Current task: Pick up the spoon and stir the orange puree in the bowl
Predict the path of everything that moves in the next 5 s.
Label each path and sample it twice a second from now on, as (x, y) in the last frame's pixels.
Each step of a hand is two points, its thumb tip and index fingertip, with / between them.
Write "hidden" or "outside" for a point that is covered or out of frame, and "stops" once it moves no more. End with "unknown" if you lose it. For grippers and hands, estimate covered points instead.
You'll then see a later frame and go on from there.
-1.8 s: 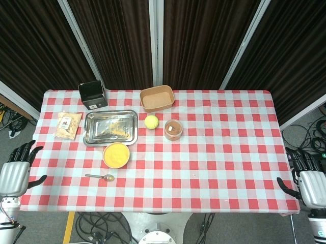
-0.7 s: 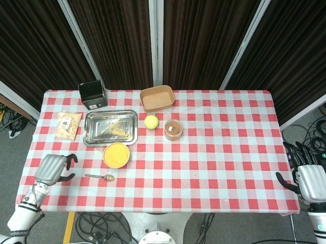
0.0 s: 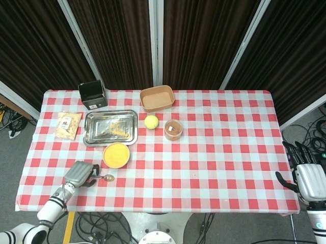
metal spoon: (101, 177) (101, 177) (97, 170) (97, 157) (105, 155) (107, 155) (107, 155) (107, 155) (107, 155) (105, 153) (111, 146)
left hand: (95, 180)/(97, 174) (95, 178)/(98, 174) (92, 171)/(94, 168) (92, 158)/(93, 154) (100, 156)/(102, 152) (99, 155)/(104, 147) (99, 155)/(102, 149) (99, 156)/(100, 152) (99, 156)/(101, 151) (98, 151)/(100, 147) (105, 145)/(109, 140)
right hand: (276, 172)/(283, 141) (277, 172)/(284, 142) (279, 172)/(285, 142) (281, 172)/(289, 141) (284, 173)/(292, 143) (285, 173)/(293, 143) (285, 173)/(294, 143) (285, 173)/(294, 143) (285, 173)/(295, 143) (286, 173)/(295, 143) (288, 173)/(298, 142)

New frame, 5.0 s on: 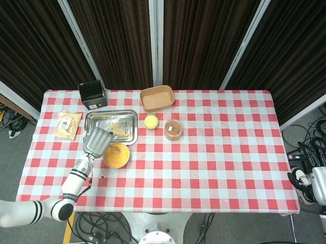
metal spoon: (111, 146) (113, 149) (116, 154) (111, 153) (110, 149) (111, 150) (111, 153) (110, 150) (108, 152) (109, 147) (113, 155)
left hand: (105, 145)/(109, 140) (109, 146)/(114, 141) (112, 151)/(117, 146) (106, 150)/(110, 145) (105, 147)/(109, 142) (107, 148)/(112, 143) (107, 150)/(112, 145) (102, 149)/(104, 144) (100, 150)/(103, 146) (105, 145)/(112, 139) (111, 151)/(117, 146)

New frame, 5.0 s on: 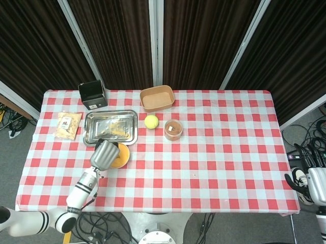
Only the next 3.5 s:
metal spoon: (113, 155) (108, 147) (110, 153) (110, 146) (110, 139) (108, 135) (107, 132) (107, 132)
left hand: (111, 151)/(117, 146) (104, 143)/(110, 137) (108, 149)/(114, 143) (105, 143)/(111, 137) (102, 136)/(105, 131) (100, 133)/(103, 125) (93, 133)/(95, 120) (69, 142)/(68, 120)

